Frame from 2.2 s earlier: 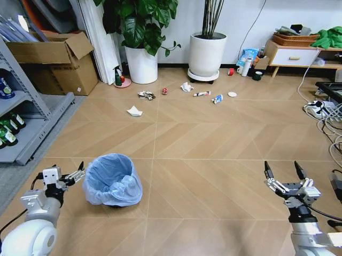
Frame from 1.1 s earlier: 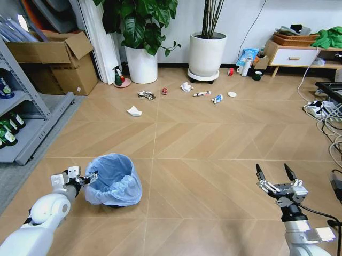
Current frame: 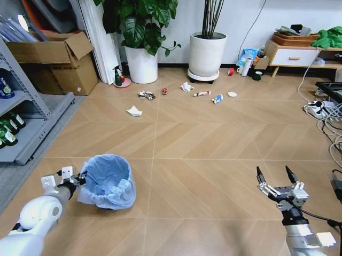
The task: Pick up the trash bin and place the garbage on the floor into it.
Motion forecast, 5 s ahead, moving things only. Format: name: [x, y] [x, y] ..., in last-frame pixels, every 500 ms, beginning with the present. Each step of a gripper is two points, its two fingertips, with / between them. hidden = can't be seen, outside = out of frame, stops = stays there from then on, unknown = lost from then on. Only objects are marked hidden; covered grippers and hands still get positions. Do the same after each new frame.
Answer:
trash bin with blue liner: [107, 182] [101, 171] stops
flat white paper: [135, 111] [135, 111] [133, 115] [132, 119] [132, 125] [132, 134] [136, 144] [145, 156] [153, 167] [164, 180] [175, 196]
crumpled white and brown paper: [146, 95] [146, 95] [146, 98] [145, 101] [145, 105] [146, 112] [150, 120] [159, 128] [165, 136] [175, 145] [185, 156]
crushed red can: [165, 91] [165, 91] [164, 94] [164, 96] [165, 100] [166, 107] [171, 113] [181, 122] [188, 128] [199, 137] [210, 146]
robot's left gripper: [87, 174]/[87, 174] [78, 163]/[78, 163] [74, 162]/[74, 162] stops
robot's right gripper: [281, 166]/[257, 167] [286, 170]/[261, 172] [285, 172]/[260, 174] [286, 173]/[261, 175] [286, 172]/[261, 174] [286, 171]/[261, 174] stops

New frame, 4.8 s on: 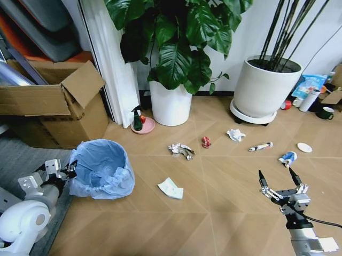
trash bin with blue liner: [102, 169] [102, 169] [102, 172] [103, 173] [104, 175] [104, 178] [103, 178] [104, 180] [103, 179] stops
flat white paper: [171, 189] [182, 207] [182, 212] stops
crumpled white and brown paper: [181, 151] [190, 163] [191, 166] stops
crushed red can: [206, 142] [216, 153] [217, 156] stops
robot's left gripper: [75, 162]/[75, 162] [75, 162]/[75, 162] [76, 164]/[76, 164] [77, 165]/[77, 165] [80, 166]/[80, 166] [79, 168]/[79, 168] [79, 167]/[79, 167] [80, 169]/[80, 169] [78, 169]/[78, 169] [77, 167]/[77, 167] [77, 167]/[77, 167]
robot's right gripper: [287, 169]/[261, 172] [286, 169]/[260, 172] [255, 174]/[235, 182] [230, 205]/[219, 222] [222, 213]/[213, 231] [203, 214]/[195, 232] [220, 206]/[213, 224] [207, 212]/[204, 232] [192, 212]/[188, 230] [194, 219]/[189, 238] [191, 218]/[187, 233]

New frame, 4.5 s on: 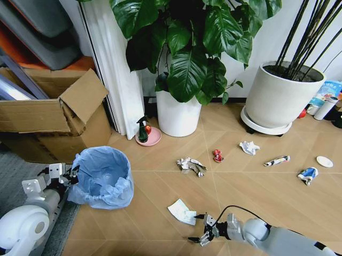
trash bin with blue liner: [102, 178] [102, 177] [102, 177] [103, 177] [104, 180] [108, 184] [114, 185] [121, 184] [124, 183] [121, 183] [119, 182]
flat white paper: [182, 212] [182, 212] [182, 212] [182, 212] [181, 211] [183, 181] [171, 161] [147, 160] [131, 163] [128, 175] [124, 186]
robot's left gripper: [77, 167]/[77, 167] [77, 167]/[77, 167] [77, 166]/[77, 166] [78, 166]/[78, 166] [79, 168]/[79, 168] [87, 171]/[87, 171] [105, 170]/[105, 170] [107, 166]/[107, 166] [106, 167]/[106, 167] [105, 168]/[105, 168] [100, 167]/[101, 167]
robot's right gripper: [194, 219]/[189, 238] [191, 218]/[187, 233] [189, 222]/[187, 226] [186, 225]/[186, 225] [184, 221]/[184, 221] [189, 182]/[189, 182] [191, 149]/[191, 149] [150, 147]/[150, 147] [128, 164]/[128, 164] [129, 168]/[126, 174] [150, 150]/[143, 164]

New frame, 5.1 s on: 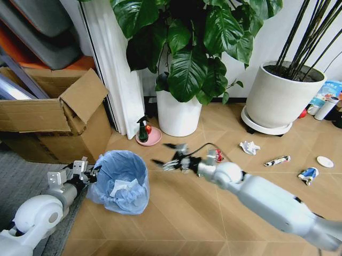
crumpled white and brown paper: [191, 166] [191, 166] [191, 166] [191, 167] [193, 182] [196, 194] [197, 203] stops
crushed red can: [217, 156] [217, 156] [217, 156] [218, 157] [222, 170] [227, 180] [229, 188] stops
robot's right gripper: [164, 145]/[154, 159] [209, 150]/[196, 159] [249, 169]/[232, 174] [251, 174]/[234, 177] [249, 174]/[232, 177] [248, 175]/[231, 178] [244, 178]/[228, 184] [241, 190]/[231, 204] [237, 196]/[227, 209] [220, 197]/[211, 209] [213, 199]/[204, 211]

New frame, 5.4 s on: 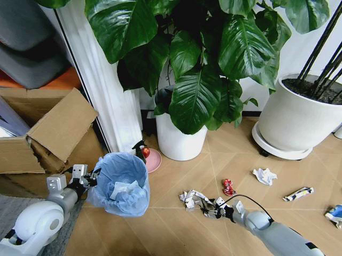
trash bin with blue liner: [119, 185] [119, 185] [118, 186] [120, 189] [128, 190] [139, 185] [141, 183] [141, 182] [143, 187] [141, 189] [135, 186]
flat white paper: [124, 190] [124, 190] [124, 192] [125, 194] [132, 194] [144, 189] [146, 188] [145, 187] hidden [147, 190] [141, 187]
crumpled white and brown paper: [197, 203] [192, 204] [194, 196] [196, 176] [189, 159] [181, 163] [163, 167] [143, 171] [146, 184] [143, 188] [138, 185]
robot's left gripper: [99, 170]/[99, 170] [99, 170]/[99, 170] [99, 170]/[99, 170] [101, 174]/[101, 174] [111, 173]/[111, 173] [122, 167]/[122, 167] [125, 166]/[125, 166] [123, 164]/[123, 164] [125, 169]/[125, 169] [122, 171]/[122, 171] [116, 169]/[116, 169]
robot's right gripper: [208, 201]/[202, 209] [204, 205]/[203, 206] [205, 203]/[205, 203] [213, 172]/[213, 172] [206, 150]/[206, 150] [198, 156]/[198, 156] [178, 156]/[178, 156] [160, 165]/[160, 165] [157, 165]/[156, 170] [168, 148]/[162, 160] [219, 164]/[205, 173]

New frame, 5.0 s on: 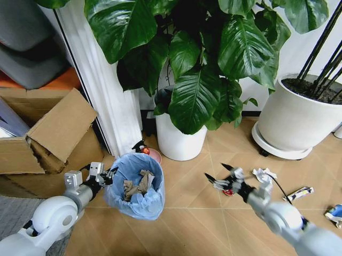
trash bin with blue liner: [135, 186] [136, 187] [133, 188] [133, 187] [133, 186] [134, 187] [140, 189] [154, 192] [162, 194] [164, 192] [165, 191]
flat white paper: [141, 187] [142, 188] [139, 188] [139, 187] [140, 187] [140, 187] [147, 190] [161, 193] [167, 195] hidden hidden
crumpled white and brown paper: [138, 185] [138, 187] [136, 187] [135, 186] [135, 186] [136, 186] [143, 188] [157, 191] [164, 193] [165, 191] [167, 190]
crushed red can: [229, 188] [229, 188] [229, 188] [229, 188] [229, 188] [229, 188] [227, 174] [205, 164] [185, 166] [182, 171] [175, 184]
robot's left gripper: [116, 169]/[116, 169] [116, 170]/[116, 170] [114, 170]/[114, 170] [113, 170]/[113, 170] [114, 169]/[114, 169] [114, 170]/[114, 170] [120, 172]/[120, 172] [139, 171]/[139, 171] [147, 172]/[147, 172] [148, 171]/[148, 171] [148, 170]/[148, 170]
robot's right gripper: [219, 164]/[205, 173] [250, 185]/[233, 187] [238, 190]/[223, 191] [234, 190]/[219, 190] [229, 189]/[220, 190] [230, 189]/[224, 190] [233, 180]/[227, 183] [200, 167]/[195, 173] [183, 167]/[180, 174] [181, 174]/[178, 182] [186, 174]/[182, 188]

